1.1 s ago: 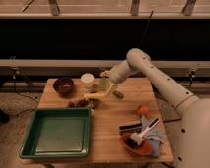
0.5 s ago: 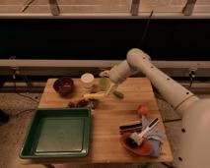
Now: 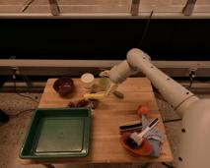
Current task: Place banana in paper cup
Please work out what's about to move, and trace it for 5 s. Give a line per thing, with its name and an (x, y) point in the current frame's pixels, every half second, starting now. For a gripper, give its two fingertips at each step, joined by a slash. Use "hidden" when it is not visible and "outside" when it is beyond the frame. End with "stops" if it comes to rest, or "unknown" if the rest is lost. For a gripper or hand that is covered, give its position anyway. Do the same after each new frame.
yellow banana: (94, 96) (94, 96) (94, 96) (94, 96) (94, 96) (94, 96) (95, 95) (97, 87) (98, 78) (95, 73) (91, 73)
robot's right gripper: (105, 97)/(100, 78) (105, 97)/(100, 78) (105, 97)/(100, 78) (98, 100)/(93, 83) (99, 102)/(94, 85) (100, 103)/(96, 91) (101, 98)/(100, 95) (103, 90)/(103, 89) (104, 80)/(104, 79) (100, 75)/(100, 74) (94, 76)/(94, 75)

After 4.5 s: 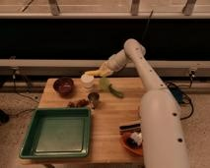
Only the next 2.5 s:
yellow banana: (95, 73) (91, 73) (89, 73) (88, 72) (86, 73) (87, 76)
robot's right gripper: (100, 75)/(100, 74) (94, 76)/(94, 75) (94, 75)/(93, 74) (93, 75)/(92, 72) (91, 81)/(89, 68) (92, 83)/(90, 70)

